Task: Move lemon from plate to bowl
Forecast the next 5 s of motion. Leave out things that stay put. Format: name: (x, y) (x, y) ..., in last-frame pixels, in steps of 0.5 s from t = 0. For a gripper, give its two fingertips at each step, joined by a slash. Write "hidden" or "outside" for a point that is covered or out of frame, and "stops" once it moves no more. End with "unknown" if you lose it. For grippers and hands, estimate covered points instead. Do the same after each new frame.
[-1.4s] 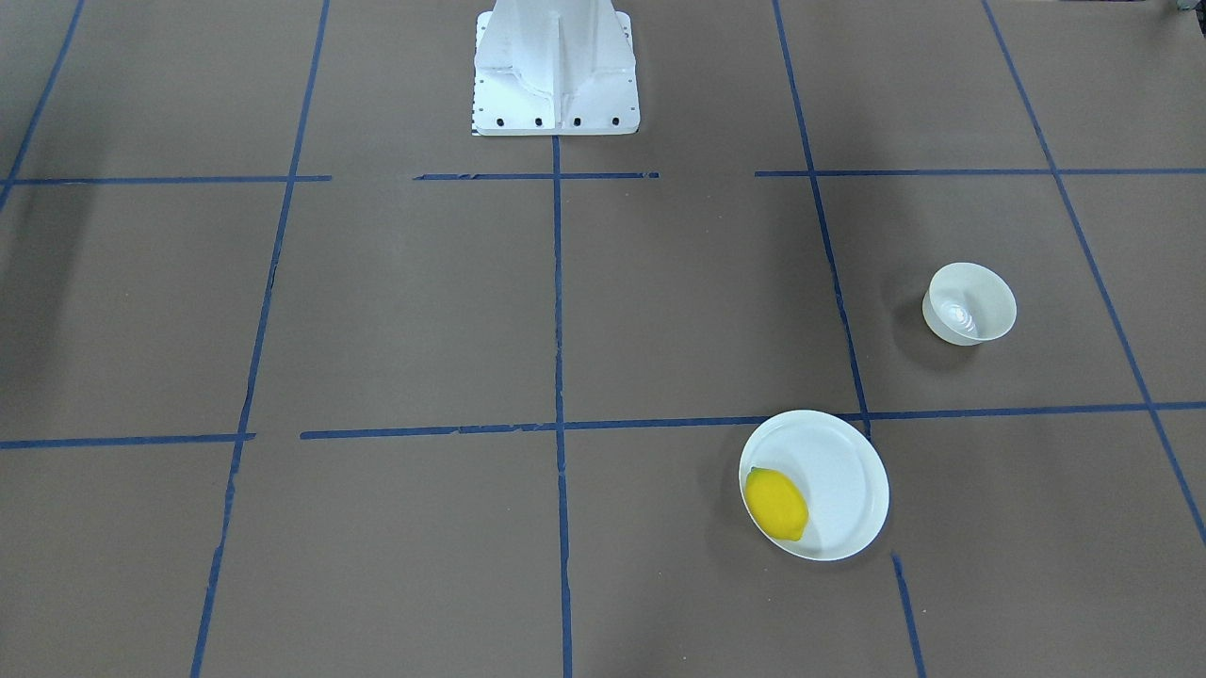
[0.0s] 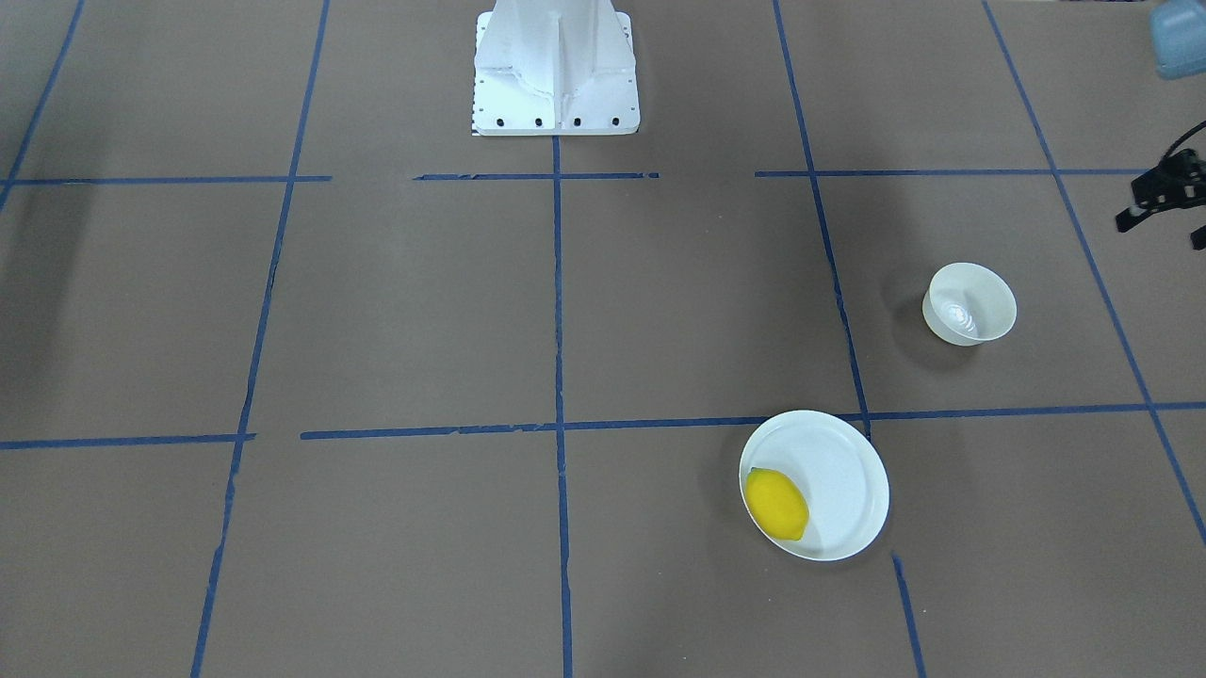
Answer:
yellow lemon: (776, 503) (776, 503) (776, 503) (776, 503) (776, 503) (777, 503) (783, 508) (818, 482) (899, 384) (978, 290) (974, 296)
robot's left gripper: (1186, 246)/(1117, 229) (962, 324)/(897, 311) (857, 407)/(791, 416) (816, 463)/(751, 485) (807, 488)/(741, 511) (809, 491)/(744, 513) (795, 496)/(750, 510) (834, 474)/(786, 484) (938, 357)/(891, 356) (995, 286)/(949, 285) (1004, 276)/(960, 277)

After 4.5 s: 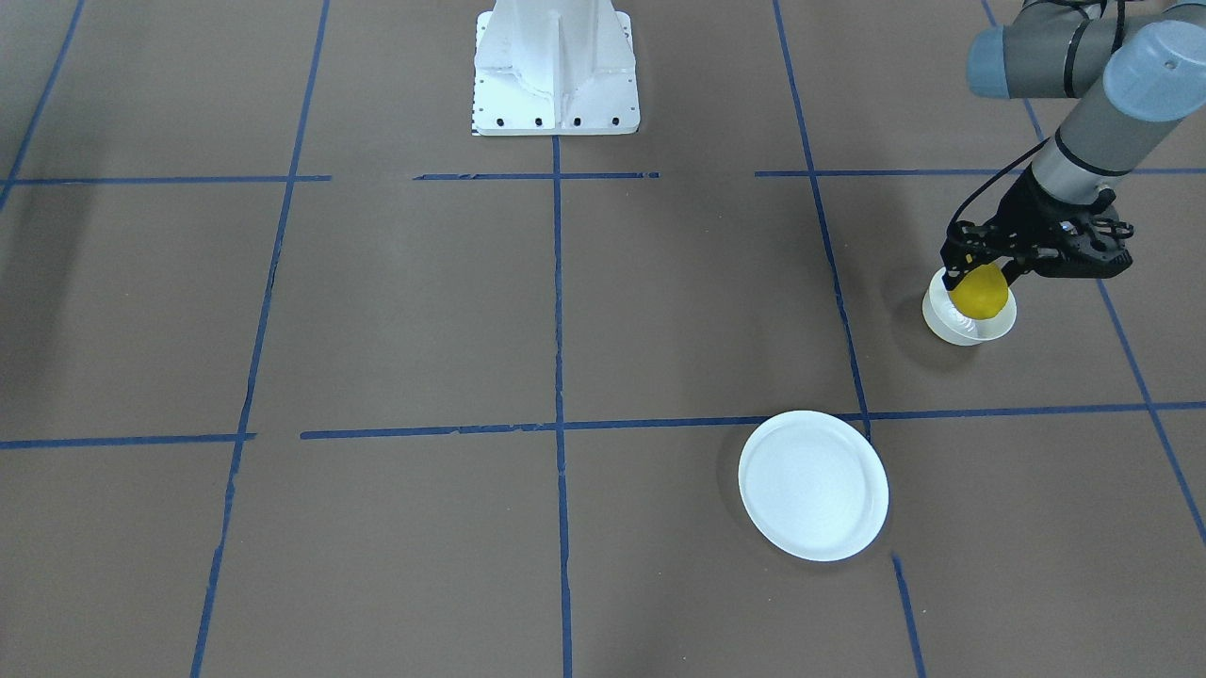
robot's left gripper: (994, 288)/(948, 287) (1004, 276)/(960, 277) (999, 285)/(956, 285) (1008, 284)/(950, 284) (1001, 268)/(943, 263) (1156, 253)/(1090, 241) outside outside outside outside outside

